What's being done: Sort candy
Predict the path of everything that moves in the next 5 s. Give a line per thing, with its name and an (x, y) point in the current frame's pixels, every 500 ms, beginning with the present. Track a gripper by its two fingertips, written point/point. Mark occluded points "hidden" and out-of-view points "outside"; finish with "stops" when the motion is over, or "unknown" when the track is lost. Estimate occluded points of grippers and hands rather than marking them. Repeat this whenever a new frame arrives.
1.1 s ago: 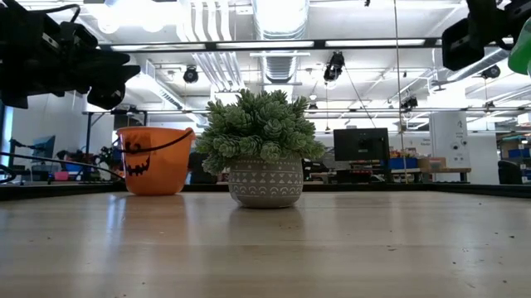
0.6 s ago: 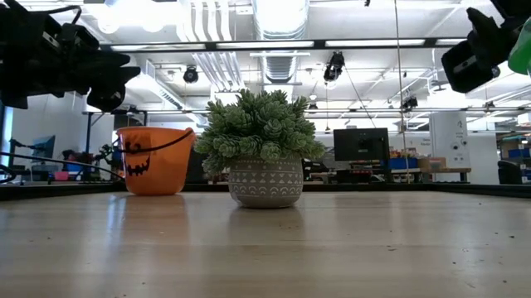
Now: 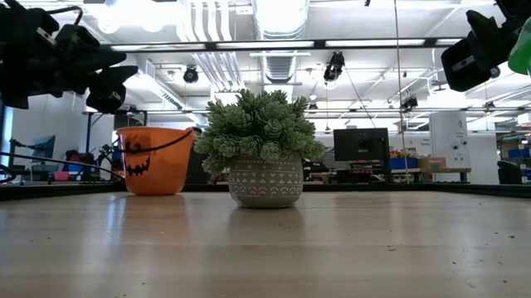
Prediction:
robot's left gripper: (137, 69)/(128, 59) (134, 68)/(125, 57) (134, 68)/(125, 57) (135, 68)/(125, 57) (135, 69)/(125, 58) (139, 75)/(134, 66) (137, 106)/(141, 100) (138, 105)/(141, 102) (138, 105)/(141, 102) (138, 105)/(142, 102) (138, 101)/(141, 98)
robot's right gripper: outside/(473, 10) outside outside outside stops

